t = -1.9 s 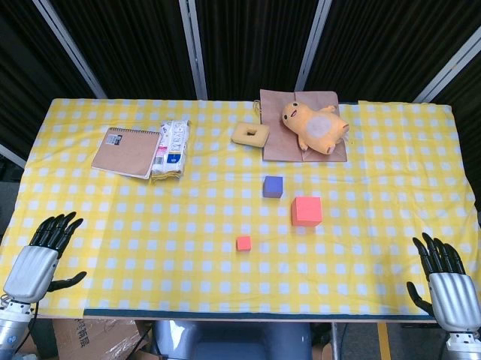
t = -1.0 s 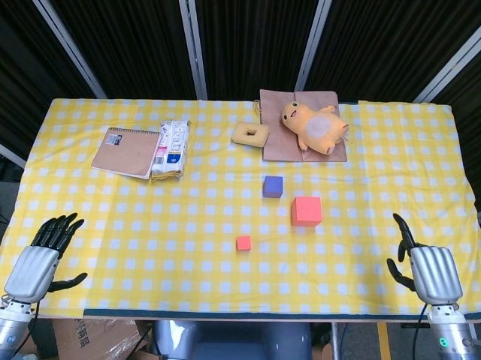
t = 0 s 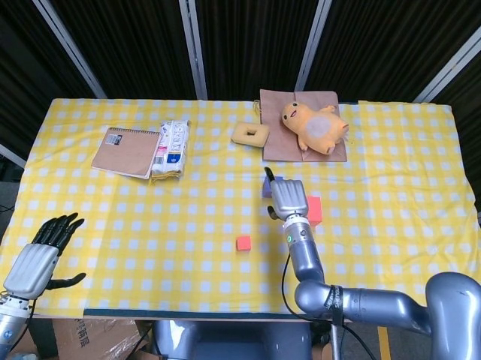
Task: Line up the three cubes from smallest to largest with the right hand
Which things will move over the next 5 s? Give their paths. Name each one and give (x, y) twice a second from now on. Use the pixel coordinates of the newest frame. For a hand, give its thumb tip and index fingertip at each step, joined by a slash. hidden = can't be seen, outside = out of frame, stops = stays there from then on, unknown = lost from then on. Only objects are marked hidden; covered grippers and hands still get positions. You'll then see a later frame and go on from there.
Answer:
purple cube: (273, 187) (273, 187) (273, 187) (272, 187) (267, 191) (265, 199) (270, 207) (275, 210) (277, 213) stops
right robot hand: (270, 207)/(266, 167) (268, 201)/(268, 164) (270, 201)/(271, 169) (269, 198)/(271, 172) (265, 200)/(266, 176) (264, 208)/(265, 184) (268, 216)/(270, 191) (274, 218)/(275, 194) (276, 221)/(278, 196) (275, 222)/(274, 195) (271, 225)/(266, 192)

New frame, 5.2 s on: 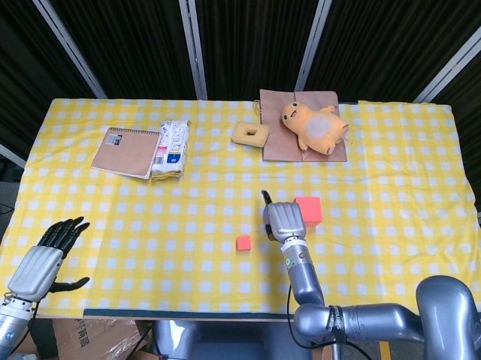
small red cube: (243, 243) (243, 243) (243, 243) (243, 247) (243, 245) (248, 225) (249, 218) stops
right robot hand: (268, 226)/(263, 191) (250, 256)/(243, 227) (248, 256)/(243, 228) (248, 256)/(245, 236) (247, 254)/(244, 234) (252, 233)/(250, 214) (252, 226)/(251, 207) (253, 225)/(252, 206) (249, 230)/(246, 204) (243, 240)/(238, 210) (240, 248)/(234, 216)

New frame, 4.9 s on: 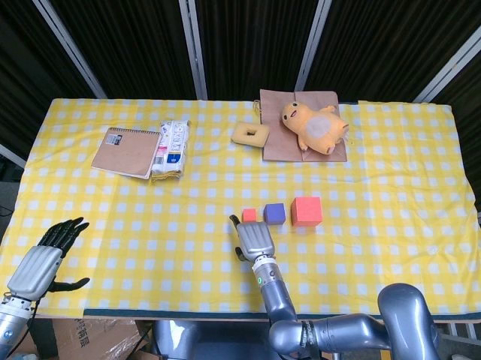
purple cube: (274, 214) (274, 214) (279, 213) (286, 213) (290, 213) (290, 213) (293, 213) stops
small red cube: (249, 216) (253, 214) (261, 213) (270, 212) (274, 211) (272, 212) (276, 213) stops
large red cube: (307, 211) (307, 211) (307, 211) (309, 211) (311, 211) (312, 211) (314, 212) stops
right robot hand: (238, 248)/(232, 217) (249, 245)/(245, 214) (256, 243)/(253, 212) (264, 241)/(262, 209) (267, 240)/(265, 210) (266, 242)/(263, 211) (270, 243)/(268, 211) (269, 247)/(268, 215) (268, 249)/(267, 217) (271, 247)/(271, 215) (263, 250)/(262, 216)

